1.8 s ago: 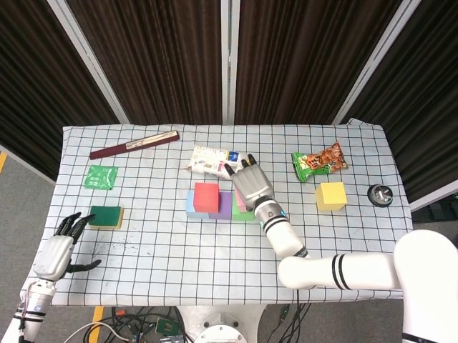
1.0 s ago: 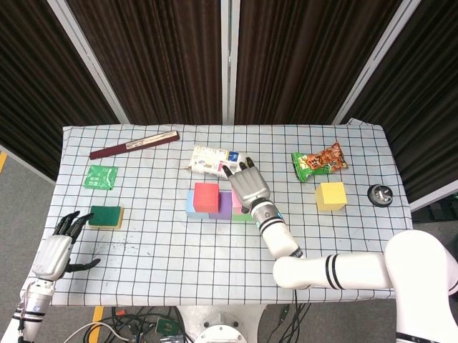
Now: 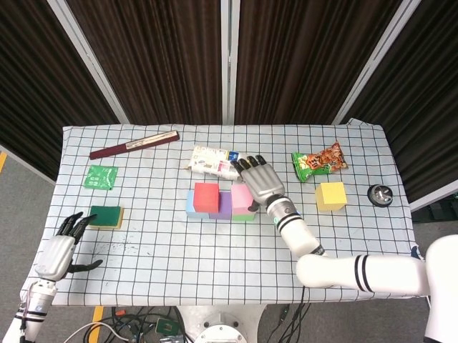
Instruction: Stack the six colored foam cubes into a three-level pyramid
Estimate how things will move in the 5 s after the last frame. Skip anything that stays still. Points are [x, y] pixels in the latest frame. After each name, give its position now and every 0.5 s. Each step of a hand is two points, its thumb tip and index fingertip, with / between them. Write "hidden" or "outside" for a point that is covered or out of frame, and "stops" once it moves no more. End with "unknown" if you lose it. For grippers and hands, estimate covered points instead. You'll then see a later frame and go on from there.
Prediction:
pink foam cube: [244, 199] [244, 199] [244, 199] [244, 199] [244, 199] [241, 198] [236, 197] [232, 199] stops
right robot hand: [250, 209]/[232, 161] [259, 215]/[246, 168] [253, 215]/[246, 176] [251, 213]/[248, 182] [249, 210]/[250, 182] [245, 209]/[247, 181] [241, 208]/[243, 180] [237, 210]/[238, 182] stops

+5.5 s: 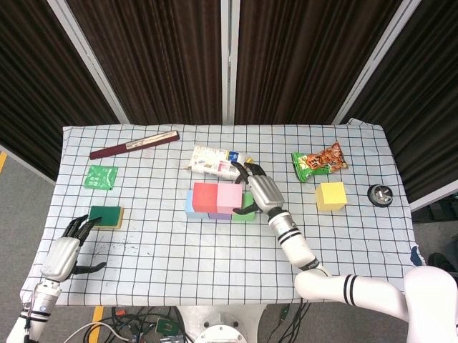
yellow foam cube: [331, 197] [331, 197] [331, 197] [331, 197] [331, 197] [331, 197] [330, 194] [330, 195] [331, 197] [328, 193] [315, 176]
left robot hand: [105, 264]/[101, 218] [105, 264]/[101, 218] [105, 264]/[100, 218] [109, 264]/[105, 218] [113, 264]/[111, 218] [115, 265]/[114, 219] stops
right robot hand: [233, 209]/[236, 182] [233, 210]/[236, 183] [234, 213]/[233, 176] [272, 205]/[272, 158] [319, 207]/[318, 159] [338, 212]/[332, 169] [333, 204]/[332, 178] [333, 199]/[332, 173] [338, 208]/[330, 171] [334, 206]/[327, 171] [319, 189]/[322, 159]

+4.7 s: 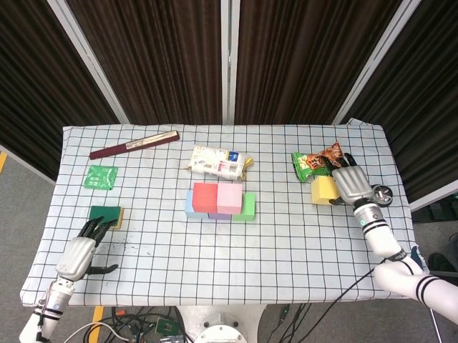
yellow foam cube: [326, 190] [294, 171] [248, 170] [221, 181] [211, 183] [204, 184] [203, 185] [207, 186] [210, 187] stops
left robot hand: [117, 266]/[117, 220] [119, 264]/[117, 218] [116, 263]/[114, 217] [111, 261]/[107, 216] stops
right robot hand: [330, 202]/[326, 170] [299, 185]/[304, 154] [255, 185]/[262, 154] [228, 194]/[235, 165] [217, 196]/[225, 168] [210, 198]/[217, 169] [210, 199]/[216, 170] [213, 199]/[220, 171] [217, 202]/[222, 170] [222, 201]/[223, 157] [227, 199]/[221, 144]

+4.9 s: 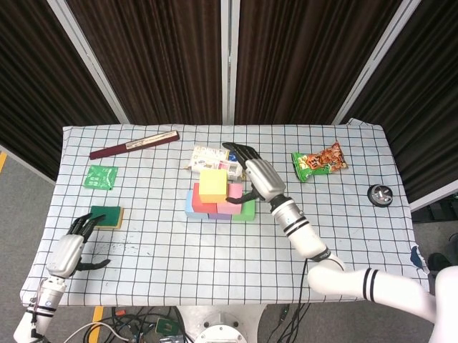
yellow foam cube: [213, 186] [213, 186] [213, 186] [212, 183] [217, 175] [262, 152] [321, 151] [329, 161] [323, 164] [323, 166] [322, 169]
left robot hand: [110, 260]/[104, 215] [110, 261]/[106, 216] [110, 260]/[104, 215] [109, 260]/[104, 215] [110, 258]/[104, 212] [122, 229]/[116, 185] [175, 214]/[177, 171] [208, 221]/[213, 177] [204, 212]/[206, 174] [204, 211]/[204, 181] [206, 209]/[202, 182]
right robot hand: [227, 199]/[223, 144] [226, 199]/[213, 145] [220, 198]/[206, 147] [216, 194]/[205, 143] [222, 188]/[223, 156] [268, 169]/[273, 134] [328, 171]/[340, 132] [338, 182]/[348, 143] [332, 185]/[341, 146] [332, 187]/[341, 148] [331, 191]/[340, 152]

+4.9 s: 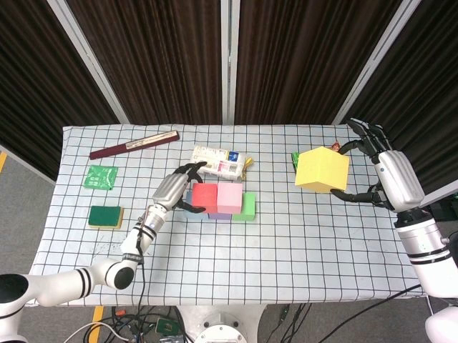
yellow foam cube: [322, 169] [322, 169] [322, 169] [320, 170] [317, 170] [316, 171] [318, 171] [318, 172] [311, 174] stops
left robot hand: [205, 209]/[202, 182] [206, 209]/[203, 182] [208, 209]/[204, 182] [205, 209]/[204, 177] [189, 209]/[188, 173] [178, 210]/[176, 174] [184, 212]/[183, 177] [188, 211]/[187, 177] [187, 209]/[185, 173] [190, 207]/[188, 172] [192, 207]/[190, 172]
right robot hand: [331, 191]/[340, 152] [331, 191]/[340, 152] [331, 190]/[340, 152] [329, 191]/[338, 152] [326, 191]/[335, 153] [325, 191]/[334, 153] [327, 191]/[336, 154] [327, 192]/[335, 155] [321, 193]/[328, 156] stops

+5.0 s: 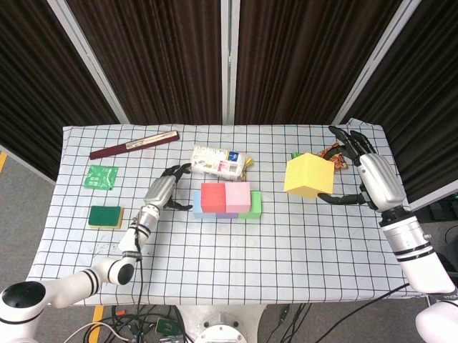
yellow foam cube: [309, 176] [310, 174] [305, 175] [270, 183] [244, 182] [236, 185] [230, 187] [230, 184] [223, 186] stops
left robot hand: [192, 207]/[190, 172] [180, 202]/[176, 166] [168, 196]/[162, 158] [117, 210]/[106, 166] [89, 225]/[74, 177] [90, 232]/[74, 183] [93, 231]/[77, 181] [92, 229]/[75, 178] [90, 227]/[72, 177] stops
right robot hand: [318, 194]/[325, 158] [319, 194]/[326, 156] [315, 195]/[321, 156] [282, 200]/[281, 164] [254, 194]/[250, 161] [244, 196]/[240, 165] [238, 199]/[235, 168] [236, 196]/[234, 165] [229, 197]/[227, 167] stops

